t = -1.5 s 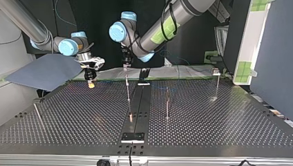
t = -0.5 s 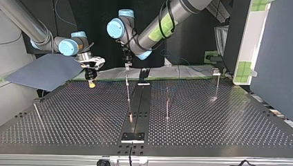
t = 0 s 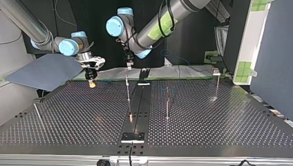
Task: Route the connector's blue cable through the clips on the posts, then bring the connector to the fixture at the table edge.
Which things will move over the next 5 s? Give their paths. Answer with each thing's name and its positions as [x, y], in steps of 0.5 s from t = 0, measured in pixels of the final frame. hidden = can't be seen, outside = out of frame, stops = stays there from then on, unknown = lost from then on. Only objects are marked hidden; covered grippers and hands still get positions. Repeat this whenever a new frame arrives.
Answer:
thin blue cable: [158, 88] [158, 88] [158, 88] [158, 88] [156, 87] [152, 85] [150, 84] [147, 84] [140, 82] [136, 82] [136, 83]
small dark connector: [95, 84] [95, 84] [95, 84] [94, 84] [89, 85] [82, 89] [78, 90] [70, 90] [47, 90] [36, 88] [37, 86]
robot's left gripper: [130, 67] [127, 62] [131, 62] [135, 59] [141, 54] [147, 52] [151, 47] [155, 39] [163, 29] [169, 23] [169, 23]
robot's right gripper: [94, 84] [94, 84] [94, 84] [94, 83] [88, 85] [79, 89] [77, 91] [70, 91] [43, 92] [31, 87] [34, 86]

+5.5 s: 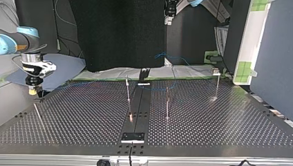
small dark connector: [38, 90] [39, 94] [39, 95] [40, 95] [40, 96] stops
robot's right gripper: [36, 90] [36, 94] [38, 96] stops

